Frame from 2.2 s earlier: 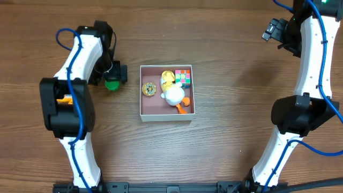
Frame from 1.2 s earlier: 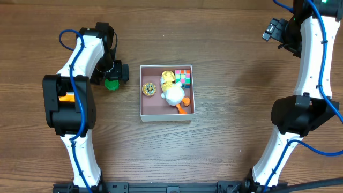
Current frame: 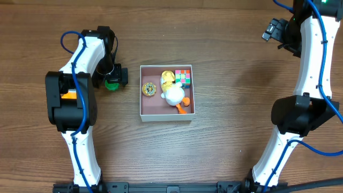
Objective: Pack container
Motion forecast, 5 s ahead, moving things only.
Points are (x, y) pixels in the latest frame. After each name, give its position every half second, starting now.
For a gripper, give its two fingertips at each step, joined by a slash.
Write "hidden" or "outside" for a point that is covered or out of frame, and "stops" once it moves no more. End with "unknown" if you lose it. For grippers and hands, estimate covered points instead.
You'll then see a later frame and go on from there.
green round spinning top: (111, 84) (111, 84) (111, 84) (111, 84) (111, 84) (111, 84) (111, 84) (108, 85) (108, 85) (106, 67) (117, 62)
robot's left gripper: (97, 88)/(122, 86) (97, 88)/(122, 86) (97, 89)/(122, 87) (97, 90)/(122, 88) (99, 92)/(123, 89) (100, 91)/(124, 88) (97, 89)/(116, 85) (100, 88)/(113, 86) (100, 89)/(112, 87) (99, 68)/(111, 65) (130, 63)/(143, 65)

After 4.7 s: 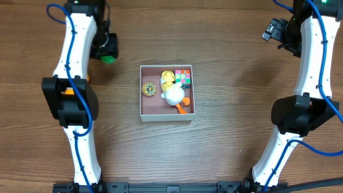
green round spinning top: (108, 57) (123, 65) (139, 74) (151, 80) stops
robot's left gripper: (101, 59)/(114, 58) (144, 67)/(156, 70) (145, 71)/(158, 73) (142, 78)/(158, 81) (146, 66)/(165, 69) (130, 41)/(159, 45) (74, 63)/(106, 60) (70, 88)/(99, 85) (55, 90)/(83, 85) (63, 92)/(89, 90) (67, 96)/(92, 94)

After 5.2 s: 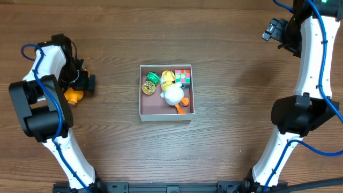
orange toy dinosaur: (75, 87) (74, 80) (78, 43) (128, 63) (158, 78) (158, 84) (156, 91) (155, 95) stops
robot's left gripper: (67, 94)/(91, 93) (73, 81)/(76, 81) (79, 43)/(84, 43) (152, 52)/(159, 55) (156, 78)/(163, 79) (152, 82)/(162, 81) (148, 88)/(163, 87) (151, 75)/(171, 74) (145, 43)/(176, 46) (124, 61)/(160, 68) (112, 110)/(148, 122)

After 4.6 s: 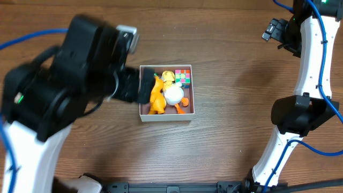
robot's left gripper: (115, 74)/(152, 80) (110, 116)/(146, 129) (90, 142)/(122, 157) (89, 144)/(121, 159) (109, 114)/(140, 138) (100, 100)/(129, 117) (91, 105)/(122, 119) (86, 108)/(118, 120) (74, 103)/(108, 109) (77, 105)/(108, 108) (76, 106)/(107, 108)

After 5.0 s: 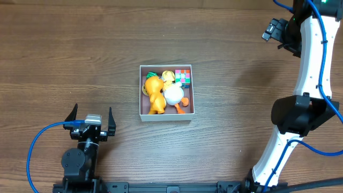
robot's right gripper: (269, 43)/(296, 54) (269, 43)/(296, 54) (269, 43)/(296, 54) (269, 42)/(296, 53) (270, 13)/(296, 25) outside/(315, 9) (297, 46)/(330, 63) (271, 93)/(302, 100) (264, 91)/(293, 93) (260, 99)/(288, 101) (253, 99)/(280, 102)

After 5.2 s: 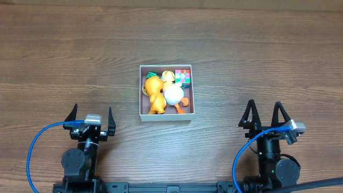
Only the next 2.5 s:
robot's right gripper: (250, 100)/(277, 102) (245, 101)/(271, 104) (241, 104)/(266, 107) stops

